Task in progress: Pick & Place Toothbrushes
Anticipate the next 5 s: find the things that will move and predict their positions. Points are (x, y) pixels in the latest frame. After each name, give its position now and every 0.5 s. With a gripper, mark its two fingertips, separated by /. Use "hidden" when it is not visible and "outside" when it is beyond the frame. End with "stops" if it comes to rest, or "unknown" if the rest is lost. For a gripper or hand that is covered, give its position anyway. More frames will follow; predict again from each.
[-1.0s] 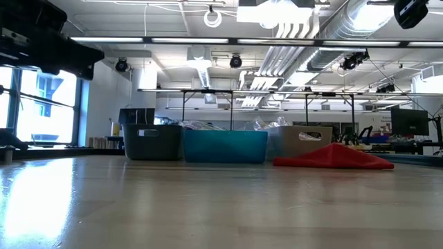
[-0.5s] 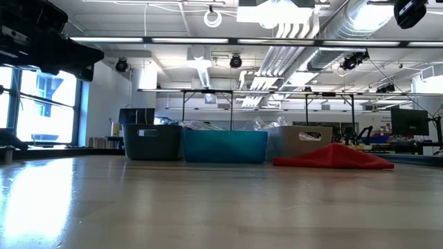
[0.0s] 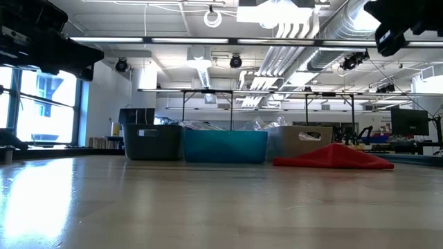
robot's right gripper: (367, 5)/(366, 5) (358, 29)/(358, 29) (354, 53)/(354, 53) (356, 56)/(355, 57) stops

